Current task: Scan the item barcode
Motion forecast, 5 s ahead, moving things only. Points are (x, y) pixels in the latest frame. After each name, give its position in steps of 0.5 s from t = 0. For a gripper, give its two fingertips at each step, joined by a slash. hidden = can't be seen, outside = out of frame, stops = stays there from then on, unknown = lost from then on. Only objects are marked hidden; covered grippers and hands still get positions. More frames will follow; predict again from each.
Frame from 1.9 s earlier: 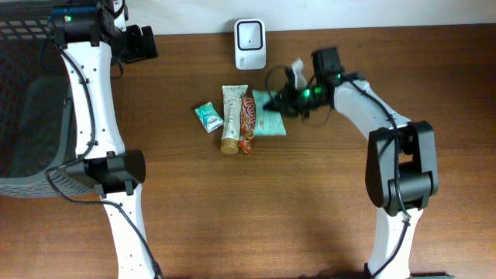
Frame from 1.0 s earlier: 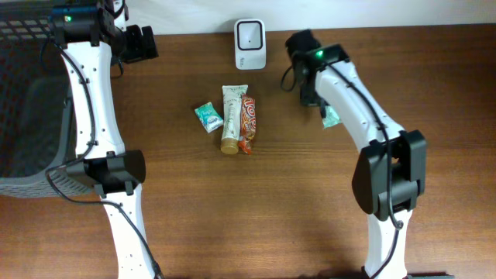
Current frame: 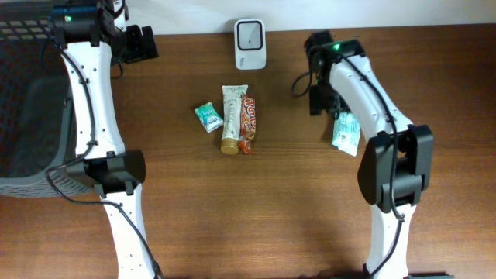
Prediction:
teal wipes pouch: (346, 133) (313, 131) (279, 129) (300, 134) (308, 122) (298, 99) (253, 36) (346, 55) (466, 111) (472, 112) (472, 112)
right gripper: (316, 114)/(341, 113) (293, 118)/(309, 114) (270, 122)/(277, 115) (293, 117)/(312, 118) (303, 107)/(321, 107) (295, 93)/(300, 87) (257, 42)/(258, 32) (348, 51)/(351, 44) (440, 104)/(438, 95) (339, 104)/(321, 81) (248, 112)/(250, 95)

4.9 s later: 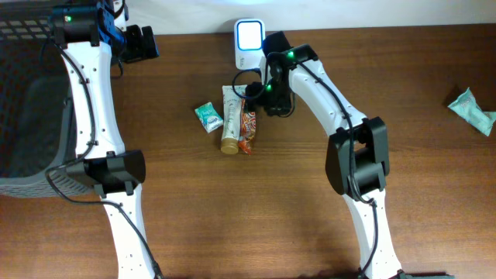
red snack bar: (247, 124) (247, 124) (241, 129) (295, 124) (302, 124) (295, 116) (248, 49) (345, 61) (416, 99) (438, 115) (438, 115)
right gripper: (248, 109)/(250, 90) (246, 122)/(250, 116) (239, 127)/(246, 124) (284, 118)/(297, 115) (284, 119)/(301, 115) (289, 110)/(298, 110) (245, 53)/(248, 44) (344, 56)/(349, 52) (393, 88)/(379, 72) (300, 98)/(302, 91) (227, 112)/(246, 115)

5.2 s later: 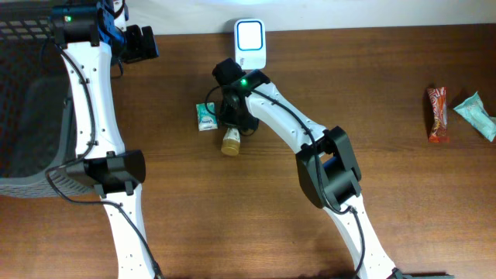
teal wipes pouch: (477, 116) (477, 116) (477, 116) hidden hidden (493, 150) (493, 150) (493, 150) (493, 150) (493, 150) hidden
white tube with gold cap: (234, 122) (252, 70) (262, 45) (406, 85) hidden (465, 119) stops
small teal tissue pack: (206, 116) (206, 116) (206, 116) (206, 116) (206, 116) (206, 116) (205, 118) (204, 120) (228, 85) (260, 40) (323, 67)
right gripper: (224, 122)/(243, 126) (243, 78)/(260, 77) (255, 56)/(270, 53) (396, 86)/(412, 87) (436, 97)/(421, 87) (281, 86)/(282, 68) (225, 102)/(232, 82) (207, 122)/(213, 103) (230, 91)/(234, 72) (261, 50)/(261, 31) (320, 70)/(324, 60)

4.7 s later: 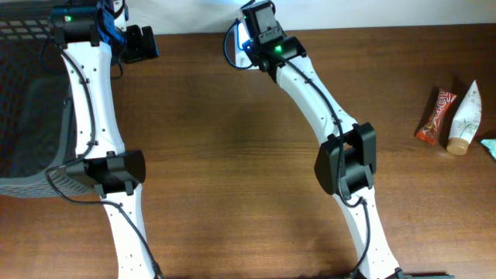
small teal tissue pack: (250, 45) (372, 82) (443, 112) (441, 124) stops
left gripper: (155, 56)/(150, 28) (155, 56)/(150, 28) (155, 56)/(150, 28) (155, 56)/(150, 28) (155, 56)/(150, 28) (155, 56)/(150, 28) (155, 56)/(150, 28) (155, 56)/(150, 28) (155, 56)/(150, 28) (155, 56)/(150, 28) (174, 54)/(169, 24)
right gripper: (250, 53)/(248, 37) (368, 81)/(374, 75) (447, 91)/(465, 97) (430, 99)/(448, 79) (403, 217)/(398, 170) (381, 201)/(416, 194) (363, 183)/(409, 182) (347, 174)/(392, 168) (344, 169)/(389, 163) stops

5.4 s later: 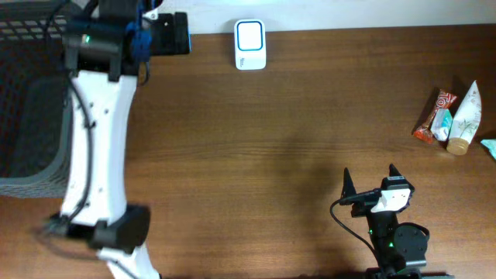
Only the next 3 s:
left gripper: (188, 51)/(185, 14) (172, 151)/(116, 153) (163, 169)/(115, 177) (166, 172)/(119, 177) stops

